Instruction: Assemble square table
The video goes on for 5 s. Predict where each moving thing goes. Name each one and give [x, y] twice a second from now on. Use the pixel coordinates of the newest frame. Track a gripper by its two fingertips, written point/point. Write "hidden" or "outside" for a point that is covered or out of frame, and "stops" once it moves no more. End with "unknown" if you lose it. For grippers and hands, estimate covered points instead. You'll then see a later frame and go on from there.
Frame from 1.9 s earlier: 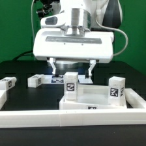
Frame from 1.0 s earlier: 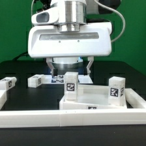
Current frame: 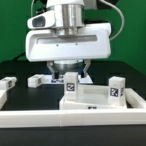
white square tabletop: [94, 99] [96, 98] [99, 98] [103, 97] stops
white tagged table leg: [71, 87] [72, 87] [74, 87] [79, 87] [83, 87] [84, 87] [84, 87] [84, 87] [83, 87] [82, 87] [82, 87]
white tagged table leg: [117, 91] [119, 90] [122, 90] [125, 89] [127, 88] stops
gripper: [57, 79]/[81, 78] [64, 78]/[75, 78] [68, 78]/[78, 79] [77, 78]/[82, 79] [81, 78]/[83, 79] [78, 78]/[92, 80] [72, 80]/[95, 80] [69, 82]/[95, 81] [70, 81]/[93, 80] [76, 81]/[88, 81] [77, 81]/[88, 81]

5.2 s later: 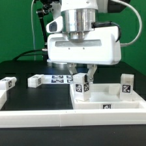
gripper: [77, 81]/[87, 81] [80, 80]/[85, 82] [82, 80]/[84, 82] [77, 79]/[92, 83] [74, 80]/[97, 82] [72, 81]/[98, 81] [73, 82]/[93, 81] [77, 81]/[89, 81] [79, 81]/[88, 82] [83, 80]/[87, 83] [84, 80]/[87, 83]

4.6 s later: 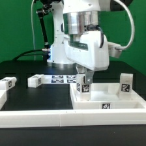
gripper: [83, 80]/[87, 83] [84, 79]/[88, 84] [79, 79]/[93, 84] [75, 80]/[97, 83] [72, 81]/[97, 82] [75, 82]/[90, 82] [77, 82]/[88, 82] [78, 81]/[88, 83] [81, 81]/[87, 83] [82, 81]/[85, 84] [78, 80]/[90, 85]

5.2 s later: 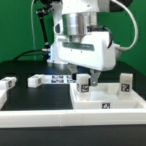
white square tabletop: [104, 96] [104, 96] [104, 96] [104, 96] [102, 96] [96, 98] [93, 98] stops
white tagged table leg: [83, 87] [83, 87] [83, 87] [83, 87] [81, 87] [74, 87] [71, 88] stops
white tagged table leg: [126, 87] [126, 87] [126, 87] [126, 87] [125, 87] [119, 90] [116, 91] stops
gripper: [76, 80]/[92, 85] [73, 82]/[96, 84] [71, 82]/[97, 82] [75, 83]/[92, 82] [77, 82]/[88, 83] [68, 81]/[77, 83] [62, 80]/[80, 83] [74, 75]/[94, 78] [75, 75]/[93, 78] [82, 75]/[92, 79] [85, 76]/[94, 80]

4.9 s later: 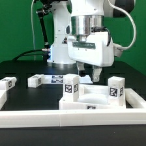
white square tabletop: [93, 99] [93, 99] [93, 99] [93, 99] [93, 99] [100, 99] [102, 99] [103, 99] [97, 98] [89, 96] [87, 94]
white tagged table leg: [71, 88] [71, 88] [71, 88] [71, 88] [71, 88] [77, 90] [80, 91] [83, 91] [86, 92] [93, 91] [104, 88]
white tagged table leg: [116, 91] [116, 91] [116, 91] [116, 91] [116, 91] [123, 91] [126, 91] [128, 90] [124, 87] [118, 83] [113, 78]
gripper: [83, 76]/[94, 80] [93, 79]/[98, 84] [94, 80]/[96, 85] [95, 87]/[96, 93] [93, 90]/[94, 95] [94, 92]/[94, 93] [94, 92]/[94, 93] [94, 92]/[94, 93] [78, 92]/[78, 93] [68, 92]/[69, 93] [62, 92]/[64, 92]

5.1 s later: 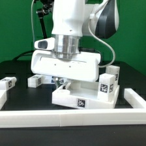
white square tabletop: [86, 94] [88, 93] [90, 91] [87, 90] [84, 88] [80, 88] [88, 88] [97, 89] [98, 90] [95, 93] [98, 94]
white tagged table leg: [106, 88] [111, 84] [118, 81] [115, 78] [112, 75] [104, 74] [107, 74] [113, 75] [114, 75] [113, 77] [115, 78]
white tagged table leg: [112, 77] [106, 76] [98, 75] [89, 75] [80, 74] [70, 74] [73, 74] [78, 74] [79, 75] [78, 77] [78, 78]
gripper: [61, 92]/[63, 92] [60, 92]/[62, 92] [64, 92]/[66, 92] [64, 92]/[65, 92] [73, 92]/[74, 92] [77, 93]/[77, 92] [86, 92]/[86, 92] [104, 95]/[103, 95] [101, 94]/[101, 95] [97, 96]/[97, 95] [103, 99]/[102, 99]

